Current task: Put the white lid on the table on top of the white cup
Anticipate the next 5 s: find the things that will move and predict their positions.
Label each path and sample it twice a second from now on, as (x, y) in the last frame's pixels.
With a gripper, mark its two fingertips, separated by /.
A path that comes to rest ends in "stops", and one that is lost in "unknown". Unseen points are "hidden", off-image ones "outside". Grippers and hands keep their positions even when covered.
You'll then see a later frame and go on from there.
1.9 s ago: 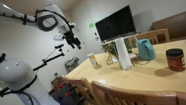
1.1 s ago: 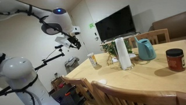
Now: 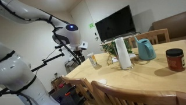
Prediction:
gripper: (83, 62)/(78, 56) (84, 67)/(81, 61) (83, 69)/(80, 63) (82, 69)/(79, 62) (76, 68)/(75, 60) (73, 69)/(75, 61) (74, 74)/(77, 66) (78, 77)/(82, 69) (79, 78)/(82, 69) (80, 78)/(84, 70) (84, 80)/(91, 73)

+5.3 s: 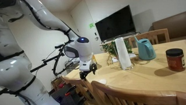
gripper: (86, 80)/(94, 74) (85, 81)/(94, 75) (86, 84)/(95, 79) (90, 88)/(99, 84) (92, 84)/(101, 81) (91, 85)/(100, 81) (92, 87)/(101, 83) (92, 87)/(101, 84) (94, 87)/(101, 84) (96, 86)/(98, 85) (97, 86)/(98, 86)

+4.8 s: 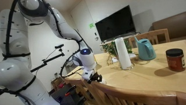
white round lid: (102, 83) (103, 79) (100, 65) (95, 60) (91, 55) (92, 57) (90, 55) (87, 52) (85, 49) (82, 49) (82, 48)
gripper: (96, 86)/(97, 86) (99, 84)/(100, 83) (97, 70)/(97, 69) (90, 61)/(90, 60) (89, 60)/(89, 60) (89, 62)/(90, 62) (92, 68)/(92, 67) (91, 59)/(91, 59) (85, 52)/(85, 51) (83, 51)/(83, 51) (83, 51)/(83, 50)

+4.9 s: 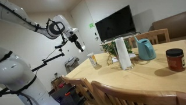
white round lid: (82, 49) (81, 45) (80, 45) (80, 45) (80, 45) (80, 44) (80, 44) (81, 44) (81, 44) (82, 43) (83, 43)
gripper: (83, 51)/(83, 51) (83, 46)/(83, 46) (82, 45)/(82, 45) (83, 46)/(83, 46) (83, 46)/(82, 46) (82, 44)/(82, 44) (83, 44)/(83, 44) (83, 44)/(83, 44) (83, 43)/(83, 44) (84, 43)/(84, 43) (86, 41)/(86, 41)

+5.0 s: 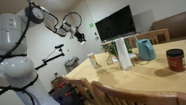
white round lid: (83, 43) (83, 44) (85, 48) (88, 52) (88, 54) stops
gripper: (86, 41)/(86, 41) (86, 42)/(86, 42) (88, 47)/(88, 47) (90, 51)/(90, 51) (91, 53)/(91, 53) (92, 54)/(91, 54) (92, 54)/(92, 54) (92, 54)/(91, 54) (92, 54)/(91, 55) (93, 52)/(90, 54) (93, 51)/(89, 54)

